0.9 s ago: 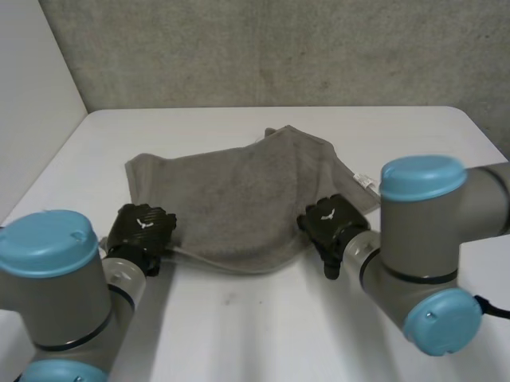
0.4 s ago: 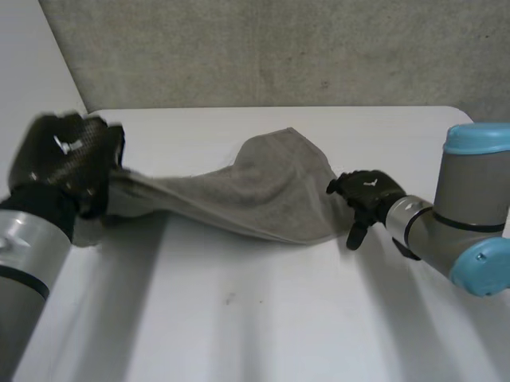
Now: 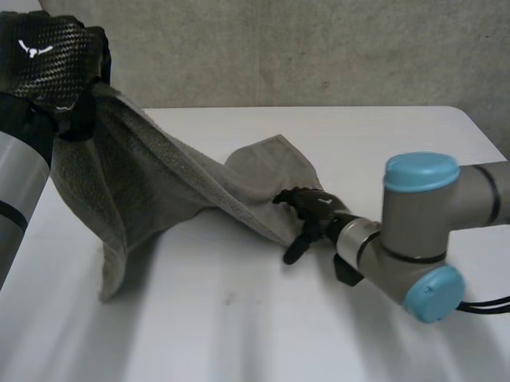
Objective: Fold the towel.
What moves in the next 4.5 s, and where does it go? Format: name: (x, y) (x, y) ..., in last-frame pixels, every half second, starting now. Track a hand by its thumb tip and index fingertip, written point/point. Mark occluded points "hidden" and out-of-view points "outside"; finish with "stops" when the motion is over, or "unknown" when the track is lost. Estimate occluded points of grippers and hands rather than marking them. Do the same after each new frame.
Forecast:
gray towel: (179, 187) (195, 172) (214, 166) (233, 160) (253, 154) (260, 189) (268, 224) (270, 229) (269, 209) (269, 209)
left robot hand: (92, 111)/(105, 87) (84, 115)/(99, 97) (101, 134)/(113, 118) (119, 152)/(128, 140) (136, 170)/(143, 161) (121, 218)/(129, 206) (106, 266)/(116, 250) (113, 231)/(127, 214) (138, 180)/(148, 161) (140, 165)/(148, 106)
right robot hand: (288, 261)/(275, 201) (355, 178)/(355, 162) (355, 177)/(351, 161) (354, 175)/(347, 160) (353, 174)/(343, 158) (400, 221)/(385, 204) (447, 269)/(426, 251) (426, 223)/(409, 206) (395, 172)/(384, 152) (404, 152)/(392, 99)

